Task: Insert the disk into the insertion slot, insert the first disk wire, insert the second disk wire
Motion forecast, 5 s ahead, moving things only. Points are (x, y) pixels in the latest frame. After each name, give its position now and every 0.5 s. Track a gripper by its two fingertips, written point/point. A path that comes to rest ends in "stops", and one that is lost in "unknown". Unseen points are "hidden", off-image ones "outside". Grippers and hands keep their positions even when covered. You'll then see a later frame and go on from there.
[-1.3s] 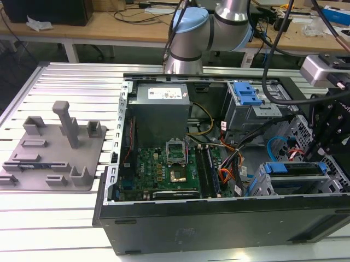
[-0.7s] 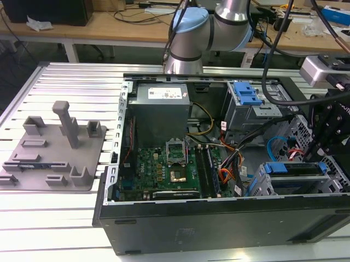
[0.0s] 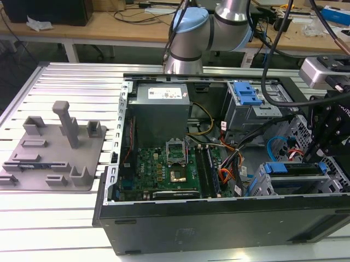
gripper: (309, 155)/(311, 158) (309, 156)/(310, 158) (308, 156)/(310, 159) (308, 156)/(310, 159) (307, 157)/(309, 160) (307, 157)/(309, 160) (307, 158)/(308, 161) (306, 159)/(307, 162) (305, 160)/(307, 163) (306, 149)/(315, 163) (308, 143)/(319, 159)

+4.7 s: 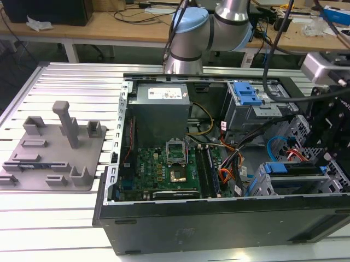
gripper: (308, 144)/(318, 161) (308, 143)/(319, 159) (308, 143)/(319, 159) (308, 142)/(319, 159) (308, 142)/(319, 159) (308, 142)/(319, 159) (308, 141)/(319, 158) (307, 141)/(318, 157) (307, 142)/(320, 156) (301, 131)/(313, 142) (302, 133)/(315, 143)

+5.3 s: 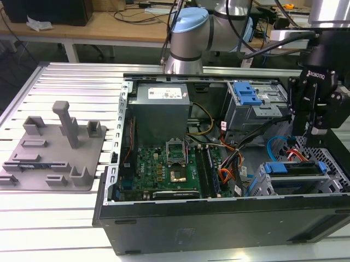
gripper: (295, 134)/(308, 144) (291, 135)/(304, 145) (289, 136)/(303, 146) (287, 135)/(300, 144) (288, 136)/(295, 142) (287, 136)/(295, 142) (287, 137)/(295, 142) (288, 138)/(293, 142) stops

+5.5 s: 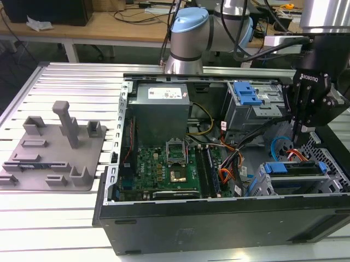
gripper: (295, 139)/(297, 141) (292, 137)/(294, 139) (292, 140)/(294, 142) (295, 145)/(297, 148) (291, 141)/(292, 144) (290, 141)/(291, 143) (294, 146)/(296, 149) (296, 150)/(297, 152) (296, 150)/(297, 152) (296, 150)/(298, 153) (298, 154)/(300, 157)

